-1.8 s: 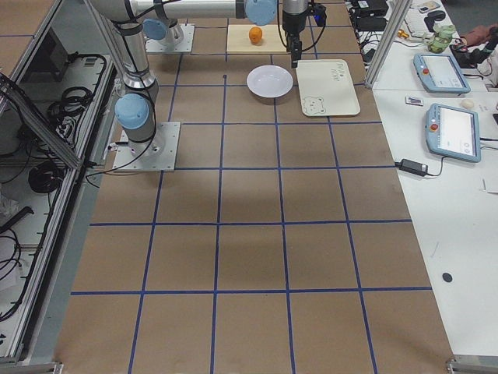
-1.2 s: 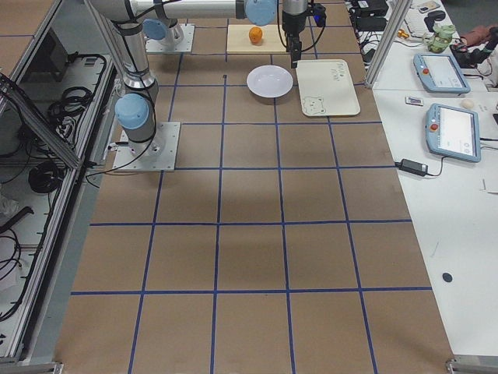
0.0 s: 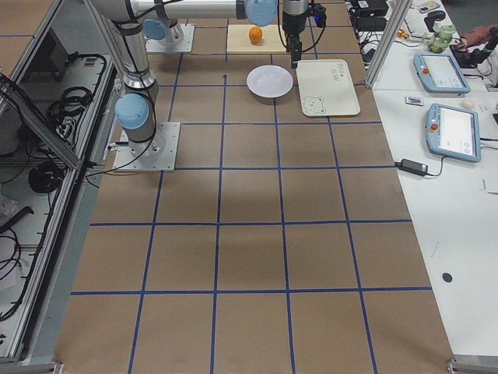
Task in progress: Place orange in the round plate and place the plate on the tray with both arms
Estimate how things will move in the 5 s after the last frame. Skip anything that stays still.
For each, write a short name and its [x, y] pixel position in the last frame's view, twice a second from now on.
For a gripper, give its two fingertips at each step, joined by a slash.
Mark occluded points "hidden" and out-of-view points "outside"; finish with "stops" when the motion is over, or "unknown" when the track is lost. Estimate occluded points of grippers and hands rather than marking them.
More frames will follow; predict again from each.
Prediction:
orange: [255, 35] [255, 35] [255, 35] [255, 35] [255, 35] [256, 35] [260, 36] [264, 42] [267, 59] [270, 76] [273, 78]
robot's left gripper: outside outside [258, 3]/[258, 14] [255, 15]/[255, 26] [256, 23]/[255, 34] [257, 28]/[255, 39] [259, 31]/[258, 40] [263, 37]/[265, 46] [266, 62]/[270, 71] [266, 70]/[271, 81] [267, 48]/[269, 60]

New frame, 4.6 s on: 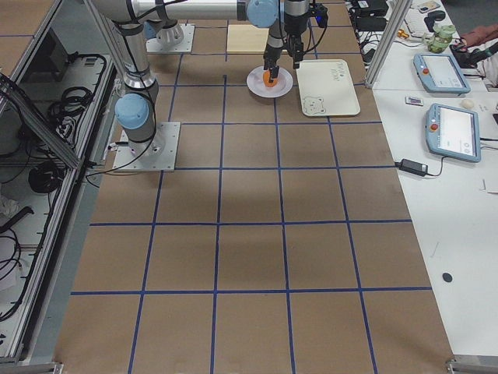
round white plate: [269, 81] [269, 81] [269, 81] [269, 81] [269, 81] [269, 81] [270, 81] [271, 80] [276, 76] [288, 74] [307, 77]
robot's left gripper: [266, 69]/[271, 81] [267, 41]/[267, 53] [260, 6]/[258, 14] outside/[263, 2] outside stops
robot's right gripper: [292, 54]/[296, 69] [293, 61]/[296, 77] [286, 77]/[283, 94] [276, 82]/[273, 100] [274, 84]/[269, 102] [271, 85]/[267, 102] [269, 86]/[266, 99] [268, 88]/[266, 98] [273, 90]/[272, 91] [293, 80]/[292, 82] [320, 87]/[320, 89]

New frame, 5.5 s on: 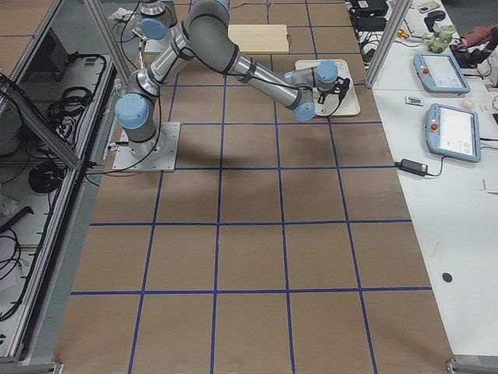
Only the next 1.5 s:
robot's right gripper: [325, 93]/[325, 95] [330, 89]/[325, 104] [321, 75]/[318, 92] [297, 53]/[299, 68]

